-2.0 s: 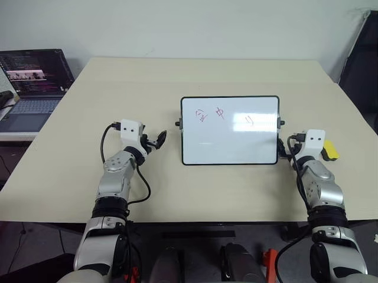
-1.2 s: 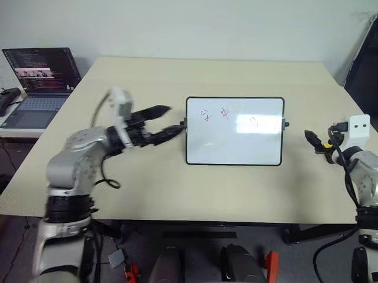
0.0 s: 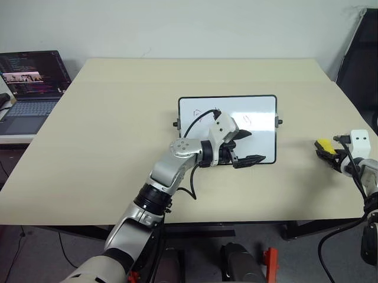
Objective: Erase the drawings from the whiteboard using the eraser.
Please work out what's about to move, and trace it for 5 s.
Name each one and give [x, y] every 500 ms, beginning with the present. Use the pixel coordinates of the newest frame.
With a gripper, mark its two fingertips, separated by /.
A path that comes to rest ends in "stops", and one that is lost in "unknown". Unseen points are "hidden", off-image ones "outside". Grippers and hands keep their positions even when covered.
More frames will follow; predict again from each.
yellow and black eraser: [325, 148] [327, 144] [315, 97] [245, 106] [202, 111] [203, 117] [204, 123] [232, 131] [274, 130] [280, 123] [278, 112]
left gripper: [266, 157]/[252, 133] [265, 159]/[251, 135] [227, 148]/[213, 126] [194, 147]/[176, 127] [175, 146]/[156, 127] [178, 143]/[159, 123] [182, 140]/[163, 119] [185, 136]/[167, 114] [183, 132]/[167, 110] [184, 130]/[167, 107] [183, 127]/[166, 104]
right gripper: [316, 151]/[331, 147] [320, 149]/[333, 146] [307, 104]/[322, 98] [242, 114]/[252, 106] [202, 118]/[209, 110] [203, 124]/[210, 115] [204, 130]/[211, 121] [230, 139]/[238, 127] [271, 139]/[279, 125] [276, 133]/[285, 119] [273, 121]/[284, 107]

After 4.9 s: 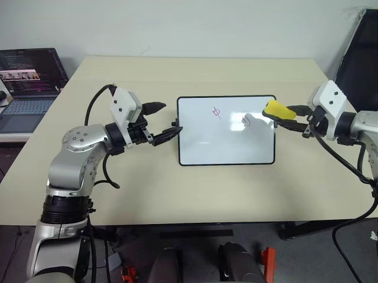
yellow and black eraser: [279, 111] [273, 112] [231, 108] [218, 114] [222, 107] [218, 127] [246, 129] [294, 120] [304, 118] [301, 125] [301, 128]
left gripper: [183, 127]/[166, 104] [184, 127]/[166, 104] [187, 129]/[171, 107] [187, 131]/[171, 109] [188, 132]/[171, 109] [188, 132]/[172, 109] [191, 132]/[175, 109] [194, 132]/[179, 108] stops
right gripper: [275, 121]/[285, 107] [268, 121]/[279, 108] [229, 116]/[238, 105] [216, 121]/[225, 111] [222, 114]/[230, 104] [217, 134]/[225, 123] [243, 136]/[253, 125] [290, 129]/[300, 117] [299, 127]/[310, 115] [296, 134]/[307, 122] [296, 137]/[307, 125]

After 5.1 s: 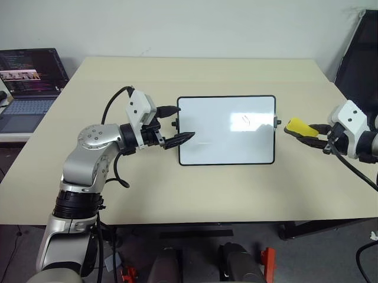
yellow and black eraser: [301, 129] [292, 117] [291, 115] [281, 112] [272, 112] [262, 113] [245, 135] [246, 136] [325, 120] [329, 144] [325, 148]
left gripper: [195, 133]/[181, 109] [195, 132]/[180, 108] [194, 132]/[179, 109] [194, 132]/[179, 109] [195, 131]/[179, 108] [195, 131]/[180, 108] [195, 132]/[180, 109] [196, 132]/[181, 108] [222, 144]/[210, 119] [232, 149]/[221, 122] [178, 94]/[156, 80]
right gripper: [297, 138]/[307, 126] [287, 126]/[298, 114] [287, 124]/[298, 113] [276, 121]/[288, 110] [269, 121]/[279, 110] [261, 120]/[270, 110] [243, 142]/[253, 132] [243, 142]/[253, 133] [317, 126]/[331, 121] [321, 149]/[335, 146] [308, 114]/[337, 106]

